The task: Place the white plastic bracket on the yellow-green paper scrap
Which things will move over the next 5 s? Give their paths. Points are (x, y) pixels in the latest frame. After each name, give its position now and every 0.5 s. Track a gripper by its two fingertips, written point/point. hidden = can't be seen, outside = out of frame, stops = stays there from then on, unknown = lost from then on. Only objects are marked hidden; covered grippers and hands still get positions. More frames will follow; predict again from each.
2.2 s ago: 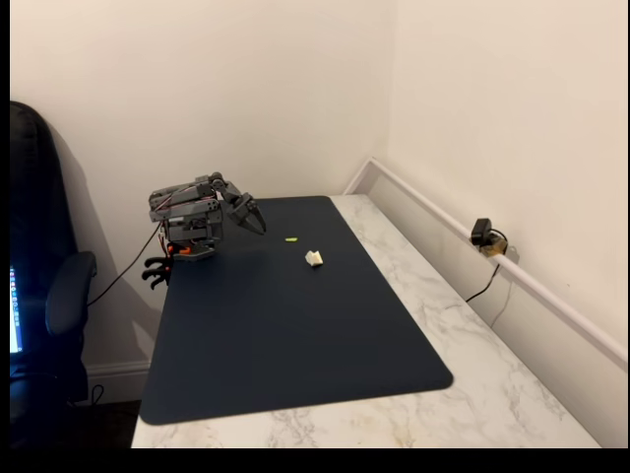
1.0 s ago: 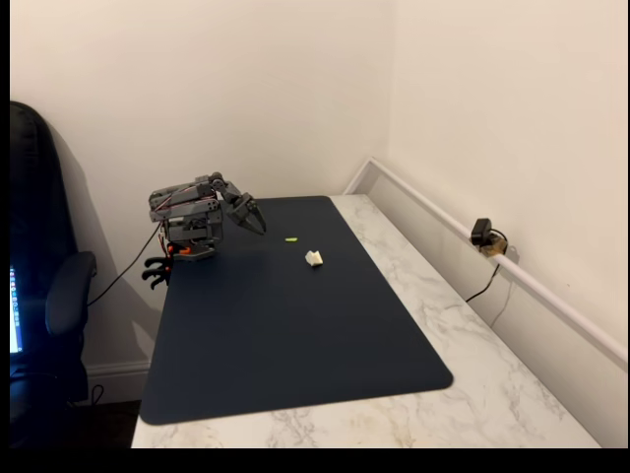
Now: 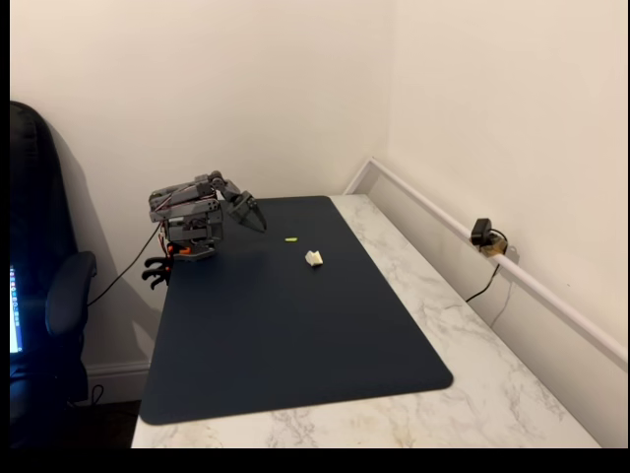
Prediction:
white plastic bracket: (314, 258) (314, 258) (314, 258) (314, 258) (314, 258) (314, 258) (314, 258) (314, 258) (314, 256) (312, 242) (306, 225)
gripper: (263, 233)/(266, 230) (268, 215)/(272, 213) (273, 202)/(278, 200) (280, 207)/(286, 205) (292, 215)/(305, 213) (299, 235)/(321, 231) (303, 252)/(327, 247) (304, 259)/(326, 255) (305, 262)/(323, 259) (305, 249)/(320, 246) (299, 232)/(313, 227)

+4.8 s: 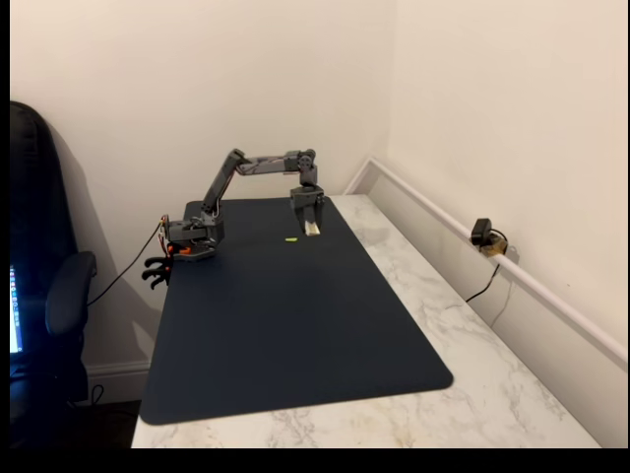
white plastic bracket: (311, 228) (298, 222) (298, 225) (295, 229) (295, 236) stops
gripper: (304, 235)/(319, 231) (292, 228)/(305, 223) (292, 231)/(304, 226) (289, 235)/(301, 230) (285, 236)/(303, 228) (284, 219)/(291, 216) (282, 213)/(285, 211) (278, 219)/(281, 216) (271, 225)/(273, 222) (267, 228)/(269, 225) (266, 230)/(268, 227)

